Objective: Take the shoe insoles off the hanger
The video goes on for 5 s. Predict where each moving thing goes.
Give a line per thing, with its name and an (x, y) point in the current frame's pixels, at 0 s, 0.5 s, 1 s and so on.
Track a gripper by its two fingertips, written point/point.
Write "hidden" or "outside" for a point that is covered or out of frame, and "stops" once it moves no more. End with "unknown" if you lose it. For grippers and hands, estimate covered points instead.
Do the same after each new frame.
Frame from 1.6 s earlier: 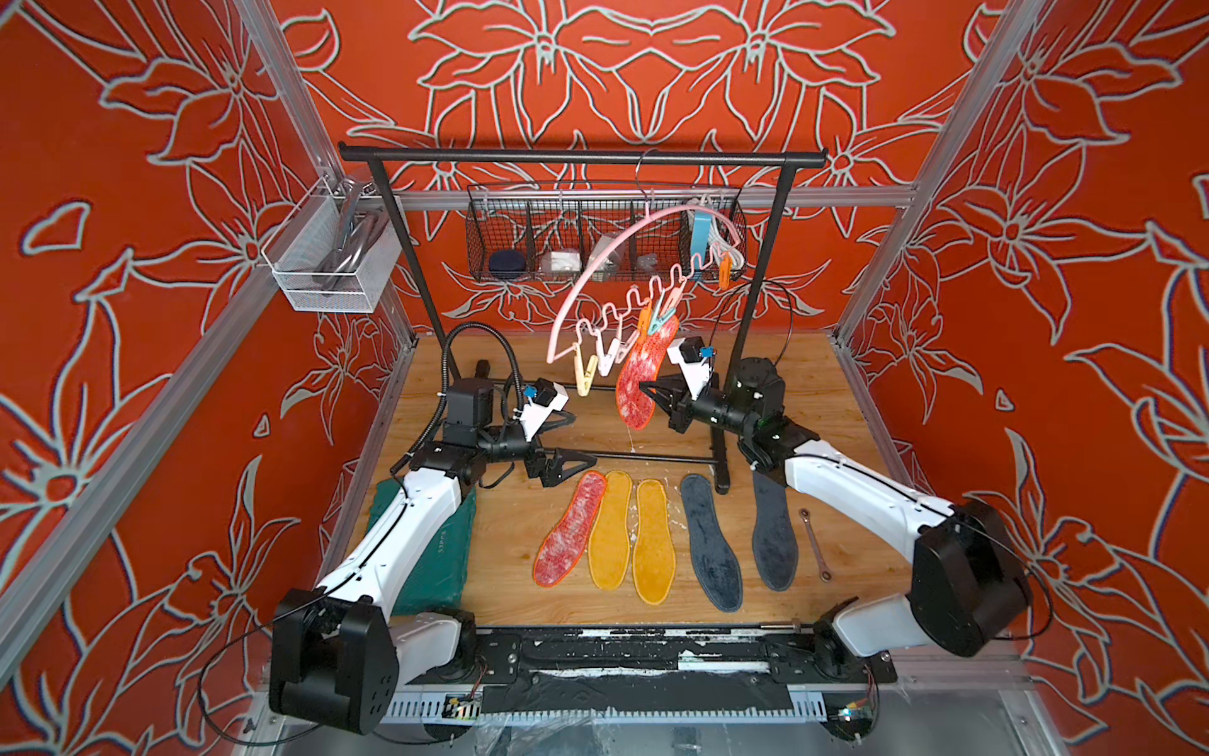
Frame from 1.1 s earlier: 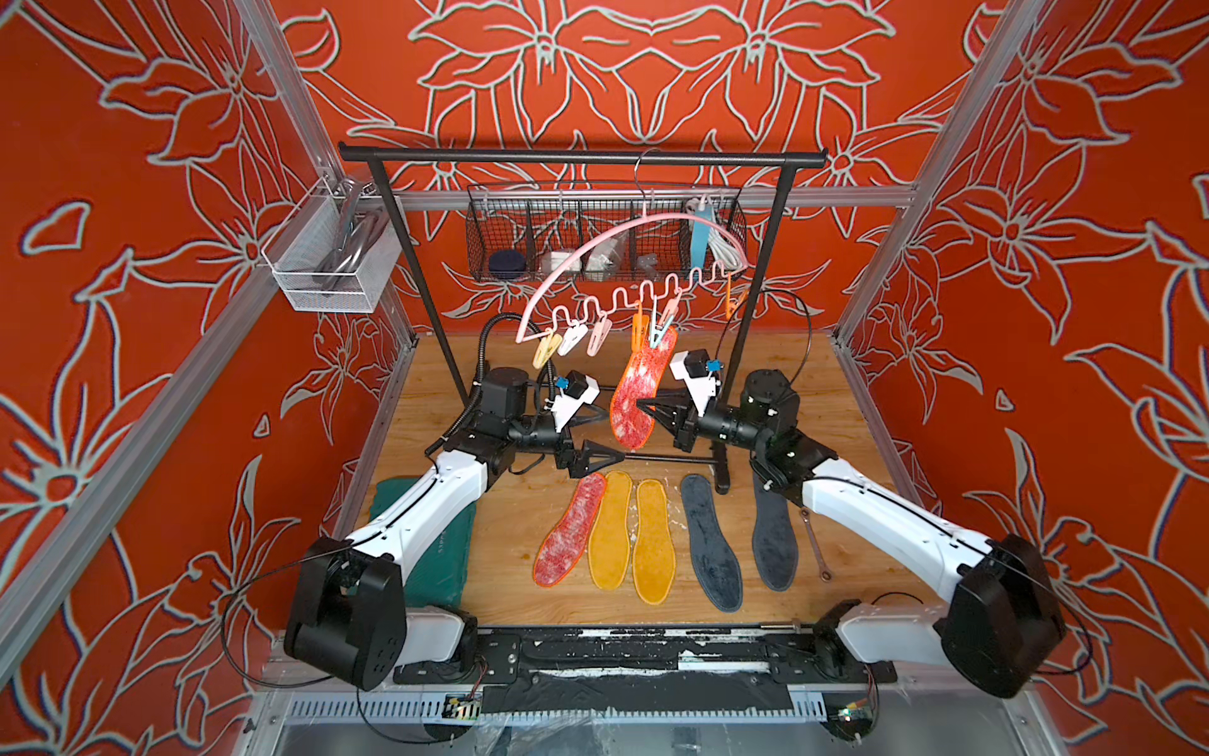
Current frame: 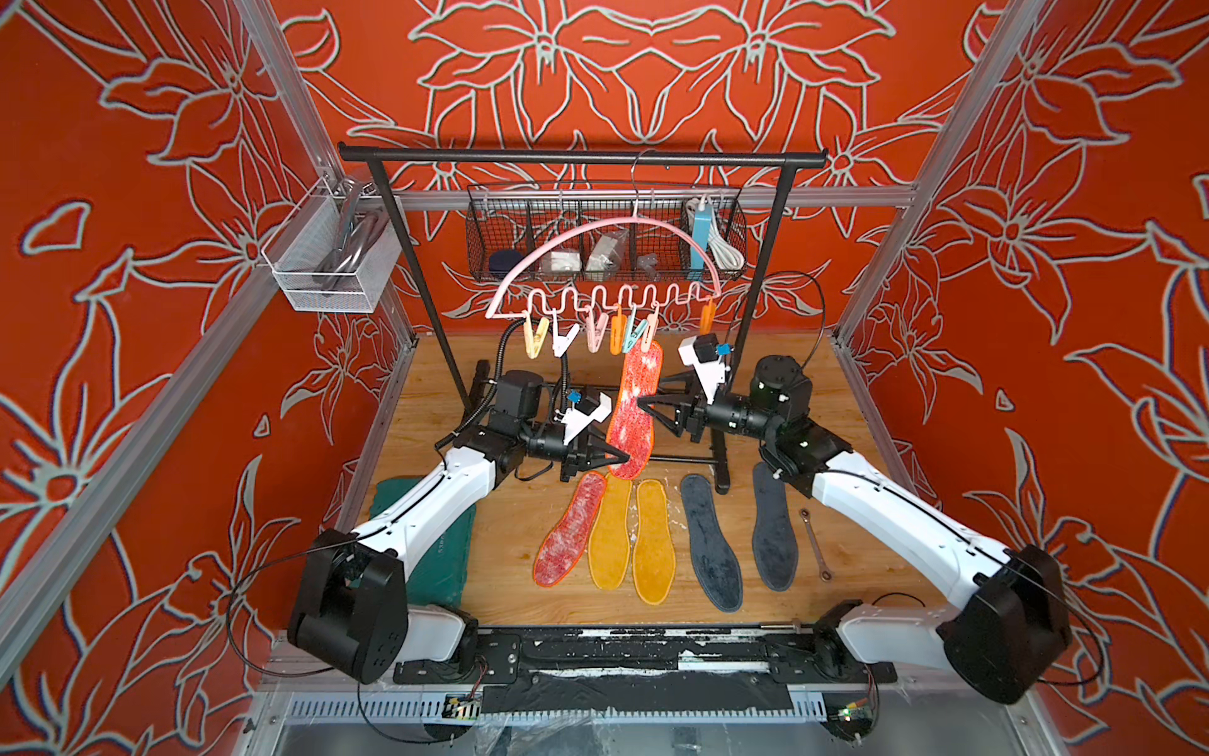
red patterned insole: (635, 408) (632, 411) (628, 421) (623, 456) (618, 492) (614, 520) stops
pink clip hanger: (606, 280) (596, 279) (593, 282) (618, 301) (644, 321) (668, 336) (686, 336) (704, 335) (718, 340) (730, 326) (734, 299)
black clothes rack: (584, 318) (584, 318) (587, 320) (603, 330) (620, 340) (633, 348) (635, 349) (637, 351) (642, 353) (649, 352) (651, 350)
dark grey insole: (710, 542) (710, 542) (711, 544) (712, 552) (713, 560) stops
robot's left gripper: (626, 453)/(626, 456) (623, 459)/(623, 462) (622, 462)/(622, 465) (613, 483)/(613, 486) (587, 525)/(587, 528) (575, 546)/(575, 549) stops
robot's right gripper: (639, 401)/(649, 384) (637, 342)/(649, 331) (630, 326)/(637, 324) (635, 320)/(640, 318) (653, 365)/(665, 347) (681, 417)/(702, 383) (680, 383)/(717, 355) (686, 386)/(726, 348) (703, 380)/(749, 343) (713, 359)/(765, 331) (714, 331)/(763, 300)

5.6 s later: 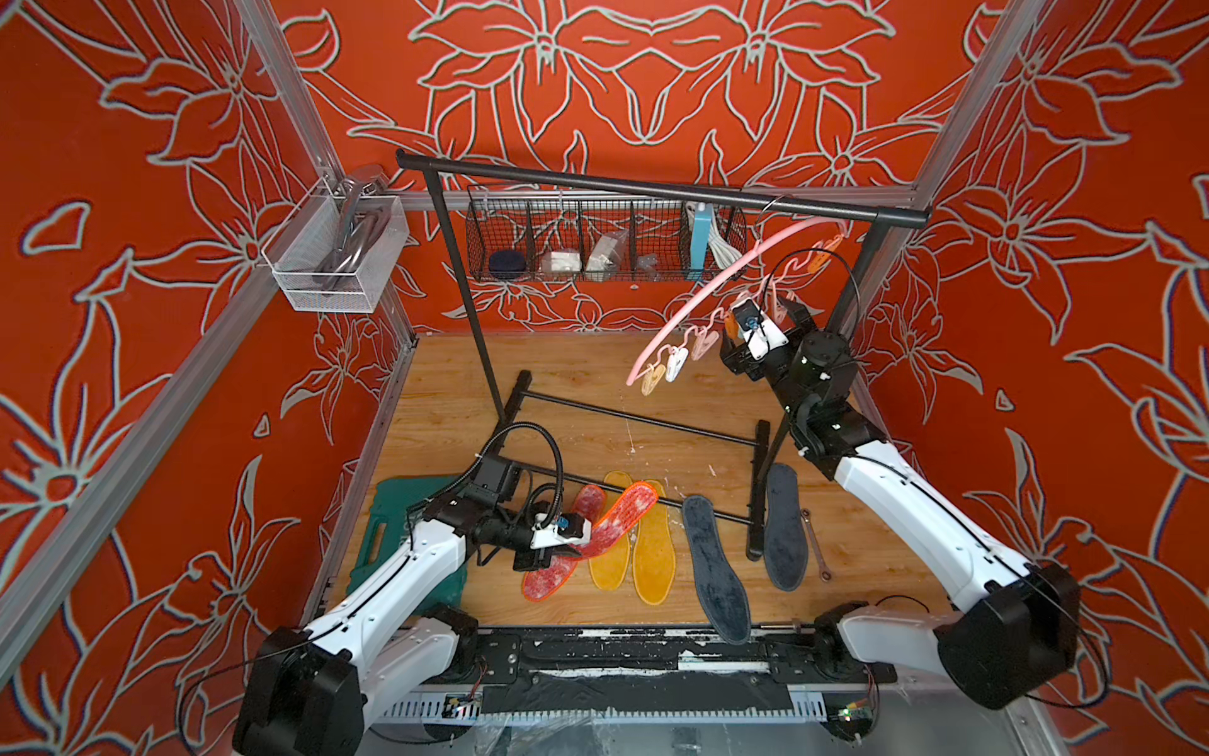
black clothes rack: (652, 350) (652, 350) (655, 351) (662, 352) (671, 353) (684, 348) (688, 335) stops
dark grey insole: (784, 527) (784, 527) (785, 529) (789, 535) (792, 542) (801, 548) stops
robot's right gripper: (727, 327)/(778, 297) (733, 312)/(784, 278) (740, 326)/(798, 302) (741, 343)/(796, 334) (720, 356)/(771, 331) (705, 318)/(745, 286) (698, 315)/(729, 283) (722, 316)/(764, 288) (733, 322)/(780, 289) (732, 337)/(777, 304) (745, 322)/(793, 288)

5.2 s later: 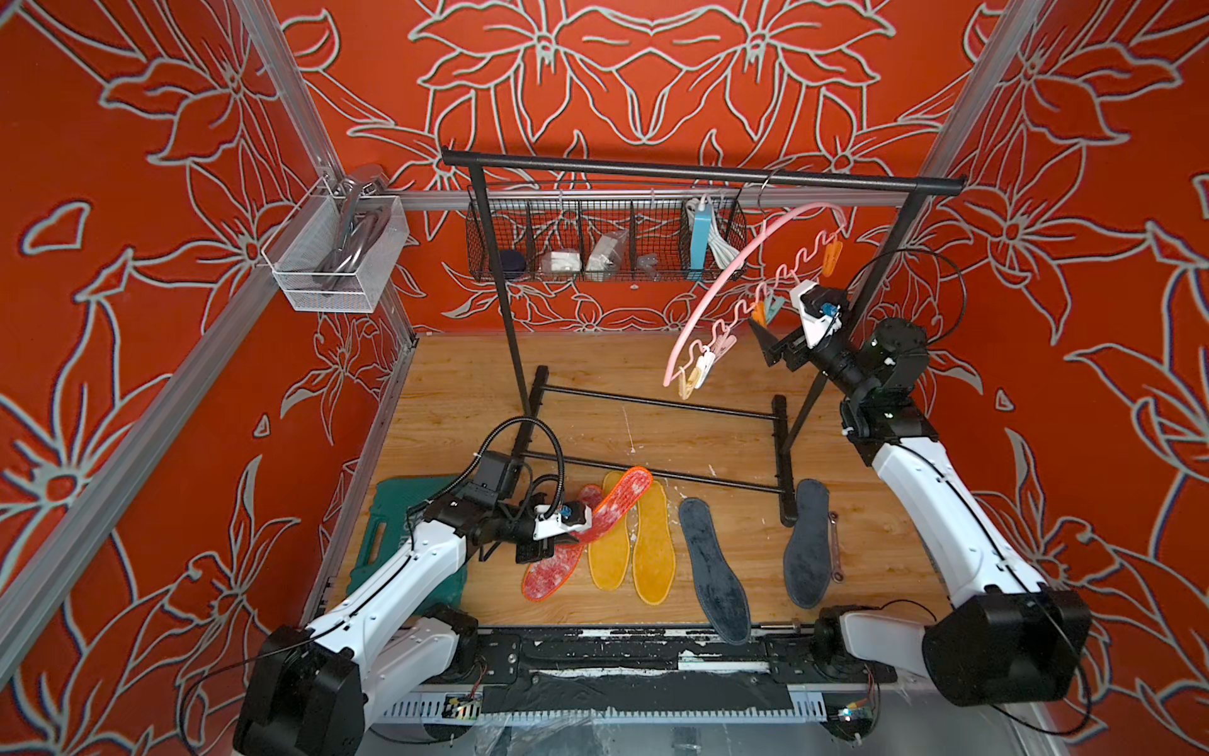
robot's right gripper: (752, 319)/(801, 284) (753, 318)/(798, 274) (756, 360)/(782, 309) (763, 343)/(793, 295) (766, 334)/(798, 287) (763, 341)/(805, 294) (743, 412)/(773, 355) (711, 495)/(721, 437) (673, 523)/(675, 467) (643, 537)/(641, 489) (620, 502)/(620, 500)

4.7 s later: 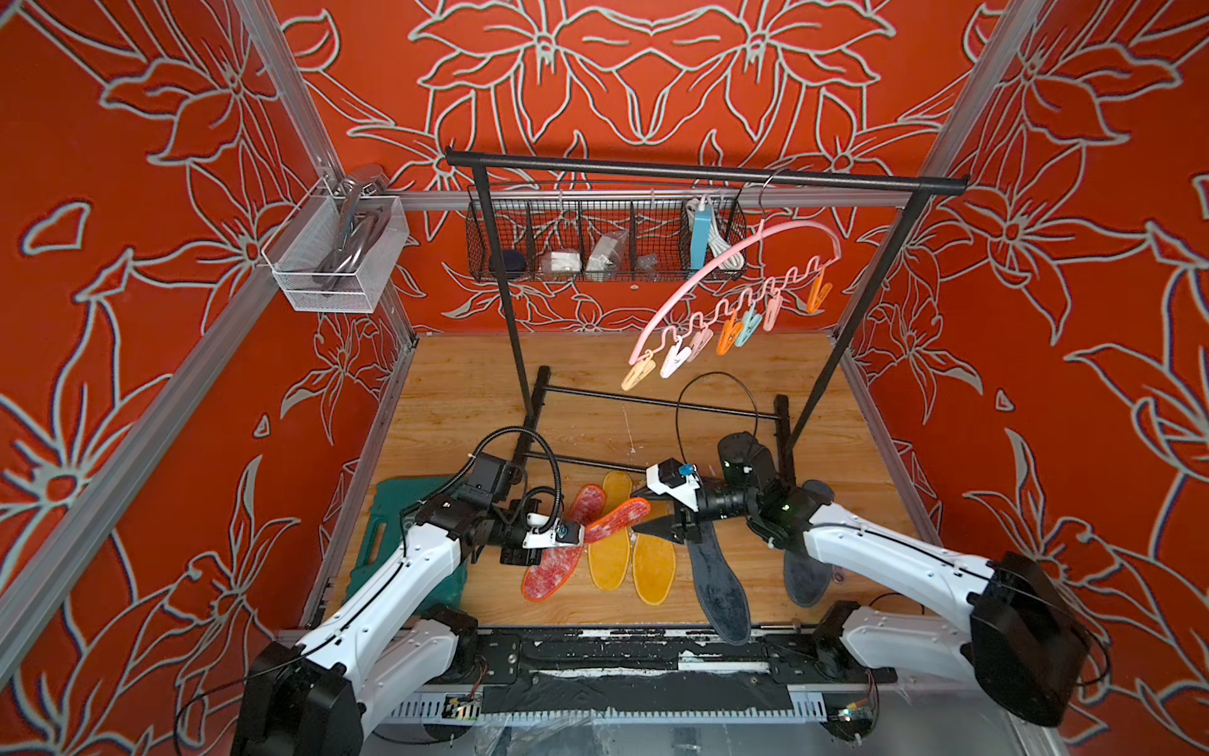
red patterned insole: (606, 524) (580, 514) (541, 517) (522, 522) stops
robot's left gripper: (560, 537)/(560, 541) (552, 514)/(553, 539) (520, 480)/(537, 529) (492, 446)/(529, 482) (484, 442)/(525, 470) (477, 441)/(521, 465) (467, 443)/(512, 462) (468, 442)/(512, 457) (481, 445)/(523, 461) (504, 452)/(543, 468) (494, 453)/(537, 464)
robot's right gripper: (633, 527)/(632, 498) (611, 497)/(611, 495) (565, 492)/(565, 490) (543, 500)/(543, 498) (547, 488)/(548, 486) (550, 483)/(555, 477) (552, 476)/(562, 461) (579, 489)/(588, 472) (619, 505)/(631, 482) (650, 504)/(682, 460) (727, 459)/(777, 441)

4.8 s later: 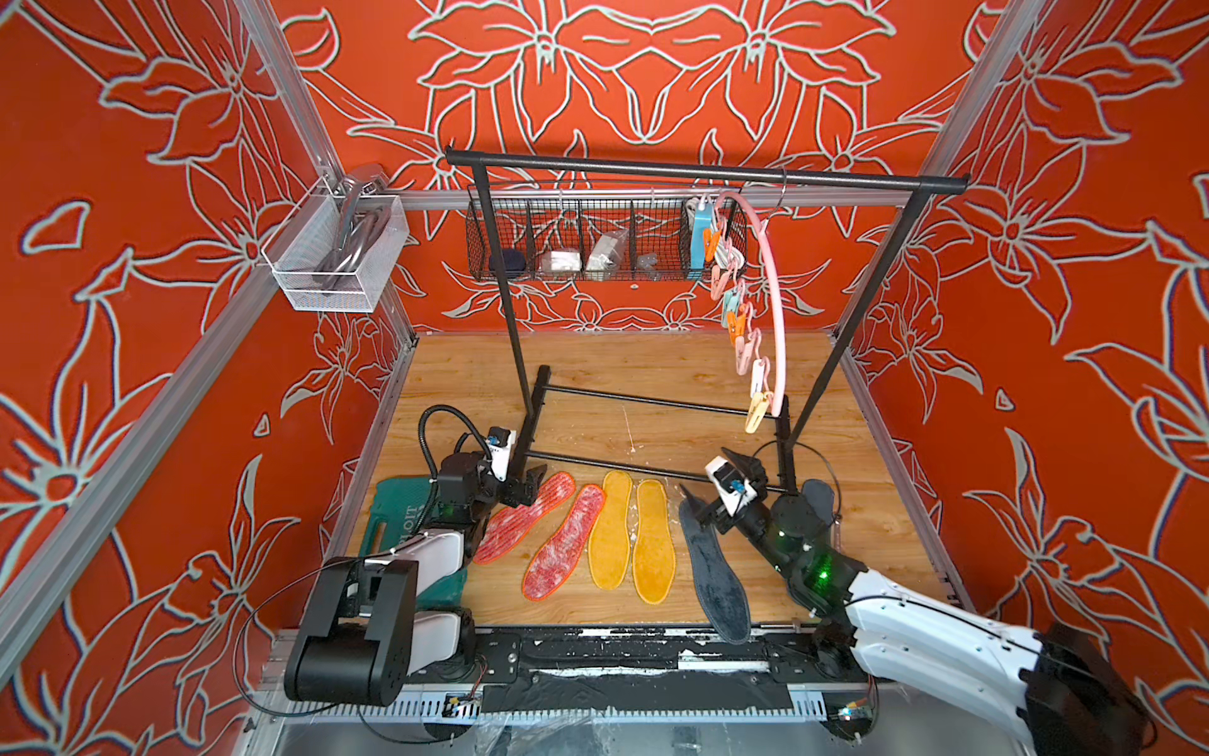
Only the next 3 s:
robot's right gripper: (683, 482)/(724, 449) (761, 449)/(813, 441) (777, 422)/(827, 422) (779, 441)/(830, 442) (771, 447)/(819, 447) stops

